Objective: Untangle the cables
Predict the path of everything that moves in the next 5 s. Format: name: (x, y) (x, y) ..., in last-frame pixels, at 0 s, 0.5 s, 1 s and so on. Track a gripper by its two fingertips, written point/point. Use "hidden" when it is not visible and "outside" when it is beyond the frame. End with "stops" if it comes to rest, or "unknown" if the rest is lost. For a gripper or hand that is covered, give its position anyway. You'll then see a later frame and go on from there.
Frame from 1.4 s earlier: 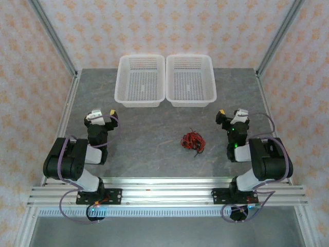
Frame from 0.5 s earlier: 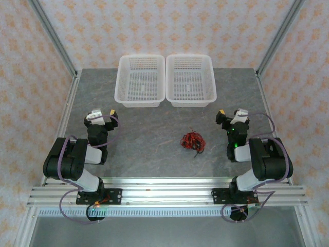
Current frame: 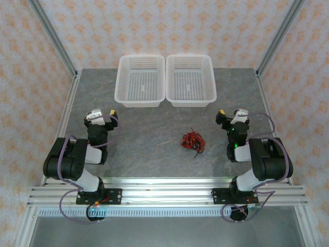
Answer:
red and black cable bundle: (193, 141) (193, 141) (192, 141) (192, 140) (190, 138) (187, 137) (185, 139) (183, 141) (182, 138) (181, 140) (179, 142)
black cable: (193, 142) (193, 142) (193, 142) (193, 142) (191, 140) (188, 138) (186, 141) (184, 143) (183, 140) (181, 142) (180, 143)
robot's left gripper: (93, 114)/(111, 111) (87, 98)/(100, 93) (131, 113)/(144, 110) (155, 134)/(170, 137) (158, 131)/(173, 135) (158, 131)/(172, 135) (166, 137)/(179, 146) (166, 136)/(176, 141) (174, 138)/(174, 139) (171, 145)/(172, 146) (172, 149)/(173, 149)
robot's right gripper: (223, 111)/(240, 115) (229, 96)/(243, 102) (210, 124)/(221, 131) (200, 144)/(210, 149) (197, 142)/(204, 144) (197, 143)/(197, 143) (191, 145)/(191, 145) (190, 147)/(190, 147) (190, 146)/(190, 146) (194, 139)/(194, 139) (191, 127)/(202, 128)

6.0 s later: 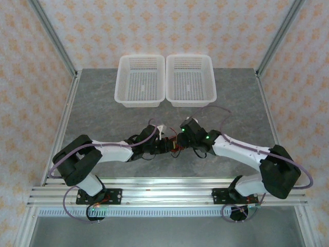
red and black cable bundle: (176, 144) (175, 144) (175, 144) (173, 143) (170, 140) (167, 136) (167, 133) (168, 130) (171, 131) stops
black cable: (176, 146) (175, 145) (175, 145) (173, 144) (170, 142) (167, 138) (166, 135) (168, 132) (170, 133) stops
robot's left gripper: (174, 146)/(174, 145) (174, 146)/(174, 145) (173, 145)/(174, 145) (172, 145)/(173, 145) (166, 139)/(166, 138) (160, 140)/(160, 140) (160, 136)/(161, 136) (159, 134)/(159, 133) (160, 138)/(161, 138) (160, 143)/(160, 142) (162, 142)/(163, 141)
robot's right gripper: (180, 139)/(187, 139) (178, 140)/(186, 141) (178, 141)/(185, 142) (181, 141)/(182, 141) (180, 134)/(180, 134) (179, 135)/(187, 136) (174, 138)/(184, 141) (180, 130)/(183, 131) (195, 123)/(199, 123) (188, 116)/(196, 116) (180, 134)/(192, 135)

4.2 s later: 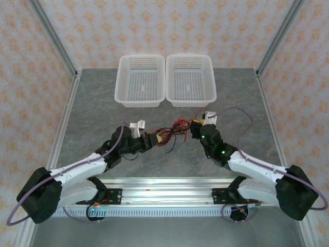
red and black cable bundle: (173, 131) (173, 131) (172, 131) (172, 131) (170, 131) (166, 131) (166, 134) (173, 134) (175, 134) stops
robot's left gripper: (160, 139)/(161, 139) (162, 141)/(162, 141) (163, 140)/(164, 140) (163, 135)/(164, 135) (160, 137)/(161, 136) (161, 138)/(161, 138) (161, 145)/(163, 142) (149, 135)/(161, 131) (148, 132)/(162, 129) (164, 128)/(177, 128) (164, 131)/(170, 130)
robot's right gripper: (195, 120)/(200, 120) (184, 121)/(192, 121) (180, 136)/(194, 137) (171, 141)/(183, 146) (168, 131)/(175, 136) (165, 130)/(172, 135) (171, 133)/(171, 133) (178, 124)/(179, 124) (176, 124)/(188, 125) (182, 135)/(192, 140) (182, 139)/(187, 142)

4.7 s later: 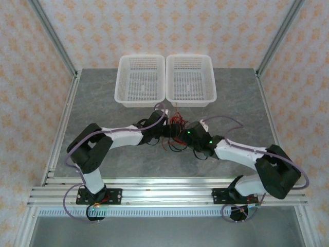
red and black cable bundle: (177, 133) (176, 133) (175, 134) (174, 135) (174, 138) (174, 138) (170, 140) (166, 142) (162, 142) (160, 141) (156, 136)
black cable: (176, 135) (176, 135) (175, 134) (175, 134) (174, 136) (173, 137) (170, 138) (166, 138) (163, 138) (160, 136) (159, 131)
robot's left gripper: (166, 129)/(178, 129) (158, 133)/(164, 132) (143, 139)/(152, 135) (145, 129)/(159, 128) (158, 128)/(170, 132) (167, 129)/(167, 129) (160, 134)/(160, 134) (153, 139)/(153, 139) (150, 142)/(150, 142) (147, 141)/(147, 141) (143, 134)/(144, 134)
robot's right gripper: (182, 136)/(191, 141) (185, 141)/(185, 141) (194, 135)/(194, 135) (188, 132)/(189, 132) (186, 135)/(186, 135) (184, 138)/(188, 136) (182, 133)/(194, 137) (176, 139)/(187, 146) (171, 141)/(178, 145) (176, 143)/(176, 143) (184, 135)/(185, 135)

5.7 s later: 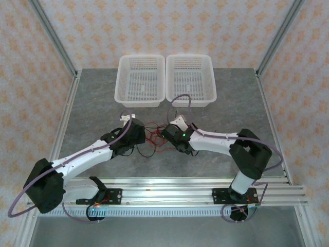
red and black cable bundle: (157, 137) (160, 138) (175, 139) (182, 139) (180, 139) (174, 138) (169, 137) (168, 137) (168, 137) (168, 137) (168, 133)
black cable: (158, 133) (160, 134) (174, 136) (181, 137) (179, 136) (173, 134) (169, 133) (169, 133) (169, 133) (169, 132) (169, 127)
robot's left gripper: (135, 133)/(141, 132) (129, 133)/(140, 131) (139, 132)/(151, 132) (164, 140)/(176, 141) (165, 141)/(175, 143) (139, 139)/(150, 139) (128, 134)/(142, 132) (132, 129)/(146, 127) stops
robot's right gripper: (195, 128)/(195, 127) (194, 132)/(203, 126) (197, 120)/(211, 125) (195, 128)/(205, 138) (201, 127)/(209, 137) (215, 133)/(221, 138) (223, 134)/(228, 137) (191, 126)/(197, 126) (170, 129)/(178, 125) (168, 128)/(172, 125) (169, 117)/(169, 117)

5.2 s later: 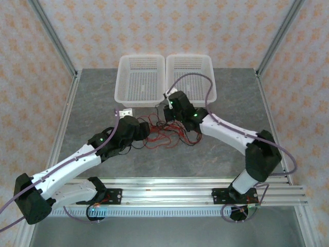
red and black cable bundle: (168, 131) (169, 128) (168, 126) (170, 122) (173, 123) (174, 124) (174, 127) (174, 130) (173, 132) (172, 133) (170, 133)
black cable: (169, 125) (168, 108) (172, 86) (174, 70) (176, 68) (174, 71) (180, 62) (186, 53) (193, 43) (191, 52) (185, 69)
robot's left gripper: (133, 127)/(146, 125) (134, 128)/(147, 126) (134, 129)/(147, 127) (137, 127)/(150, 126) (144, 121)/(159, 130) (160, 103)/(172, 117) (173, 112)/(176, 118) (167, 125)/(167, 125) (160, 126)/(163, 128) (158, 118)/(167, 128) (148, 114)/(163, 125)
robot's right gripper: (168, 107)/(168, 107) (172, 87)/(172, 87) (178, 64)/(178, 64) (186, 38)/(186, 38) (184, 40)/(184, 40) (178, 46)/(178, 46) (178, 46)/(178, 46) (197, 36)/(197, 36) (214, 19)/(214, 19) (206, 26)/(206, 26) (197, 53)/(197, 53)

